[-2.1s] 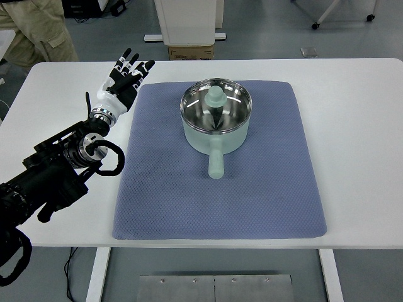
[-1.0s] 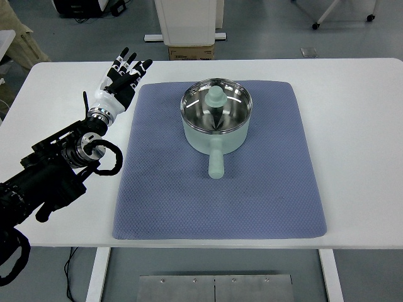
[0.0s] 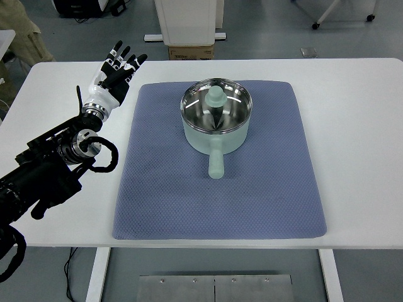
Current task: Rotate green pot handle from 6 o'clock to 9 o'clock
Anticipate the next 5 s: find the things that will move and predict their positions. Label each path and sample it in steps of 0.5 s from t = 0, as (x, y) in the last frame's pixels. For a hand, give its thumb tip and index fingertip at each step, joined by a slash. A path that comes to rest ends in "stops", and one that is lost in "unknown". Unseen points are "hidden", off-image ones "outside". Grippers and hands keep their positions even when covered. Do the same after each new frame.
black and white robot hand: (145, 56)/(120, 42) (142, 34)/(113, 18) (146, 11)/(115, 0) (182, 34)/(166, 0) (198, 63)/(214, 0) (213, 100)/(253, 32) (224, 123)/(284, 66) (223, 157)/(300, 123) (211, 173)/(287, 150) (201, 177)/(273, 153) (183, 190)/(254, 183)

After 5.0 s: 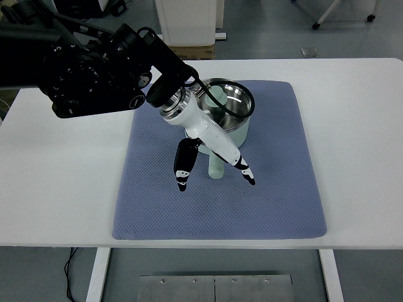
green pot with lid: (216, 121) (216, 121) (215, 121) (211, 119) (205, 118) (201, 116) (199, 115) (197, 113) stops
black and white robot hand: (183, 190)/(254, 184) (177, 185)/(243, 185) (167, 181)/(230, 187) (149, 174)/(209, 186) (128, 162)/(184, 179) (108, 156)/(164, 174) (97, 148)/(151, 165) (91, 141)/(145, 154) (89, 136)/(141, 146) (106, 147)/(159, 157) (156, 170)/(216, 174)

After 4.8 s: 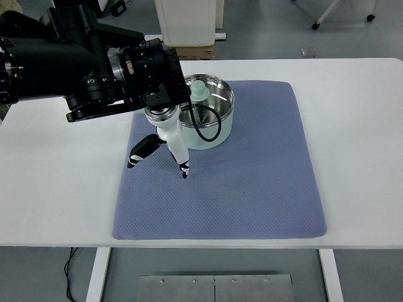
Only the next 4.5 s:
black and white robot hand: (129, 167)/(184, 177) (194, 174)/(260, 168) (197, 137)/(255, 109) (204, 95)/(253, 47) (204, 40)/(231, 3) (179, 15)/(172, 0) (148, 20)/(123, 0) (127, 34)/(98, 10) (127, 51)/(99, 30) (137, 63)/(111, 45)

